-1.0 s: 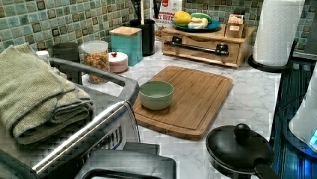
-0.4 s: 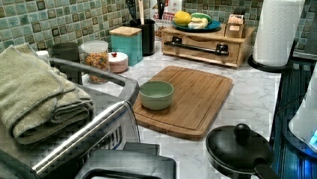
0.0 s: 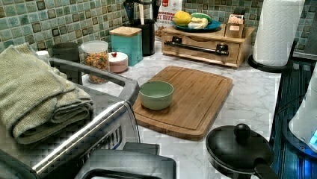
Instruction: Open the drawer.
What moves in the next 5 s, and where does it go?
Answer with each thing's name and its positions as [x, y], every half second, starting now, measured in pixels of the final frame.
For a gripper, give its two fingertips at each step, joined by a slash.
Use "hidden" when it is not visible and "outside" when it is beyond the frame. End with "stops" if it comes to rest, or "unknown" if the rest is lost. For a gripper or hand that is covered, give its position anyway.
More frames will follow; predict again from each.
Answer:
black robot gripper: [132, 23]/[155, 21] [148, 32]/[167, 30] [169, 42]/[183, 36] [175, 40]/[188, 33] [173, 37]/[185, 30] [176, 41]/[186, 32] [182, 45]/[192, 36] [183, 48]/[194, 40] [182, 52]/[194, 45] [181, 59]/[192, 51] [179, 63]/[192, 54]

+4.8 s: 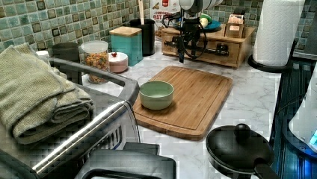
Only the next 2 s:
wooden drawer with black handle: [206, 44] [204, 46] [196, 51] [191, 55] [188, 57]
black robot gripper: [181, 63]/[193, 54] [175, 64]/[189, 55] [160, 71]/[179, 62] [156, 76]/[174, 66] [153, 79]/[170, 69]

